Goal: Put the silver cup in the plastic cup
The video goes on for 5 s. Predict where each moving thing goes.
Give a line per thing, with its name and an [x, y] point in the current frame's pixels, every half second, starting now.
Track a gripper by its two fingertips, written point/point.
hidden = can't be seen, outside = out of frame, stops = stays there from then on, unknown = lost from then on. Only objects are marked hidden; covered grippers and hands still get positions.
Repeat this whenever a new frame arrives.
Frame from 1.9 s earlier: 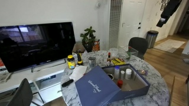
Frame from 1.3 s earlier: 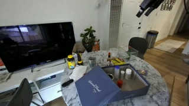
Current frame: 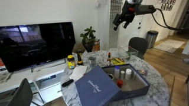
gripper: [124, 28]/[115, 31] [112, 37]/[104, 41] [111, 37]/[103, 40] [105, 45]/[97, 47] [104, 52]/[96, 55] [103, 53]/[95, 55] [104, 50]/[97, 51] [103, 51]/[96, 51] [102, 55]/[95, 55] [100, 57]/[96, 57] [100, 58]/[95, 58]

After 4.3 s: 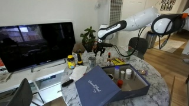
silver cup: [92, 62] [92, 62] [93, 62] [93, 62] [91, 58] [91, 52] [97, 46] [107, 41] [112, 41] [113, 44] [113, 44]
gripper: [101, 56]/[96, 57] [100, 57]/[96, 58] [99, 58]/[96, 58] [97, 58]/[96, 58] [95, 55]/[94, 55] [94, 48]/[94, 48] [101, 39]/[101, 39] [112, 35]/[112, 34] [119, 39]/[119, 39] [118, 41]/[118, 41] [118, 41]/[117, 41]

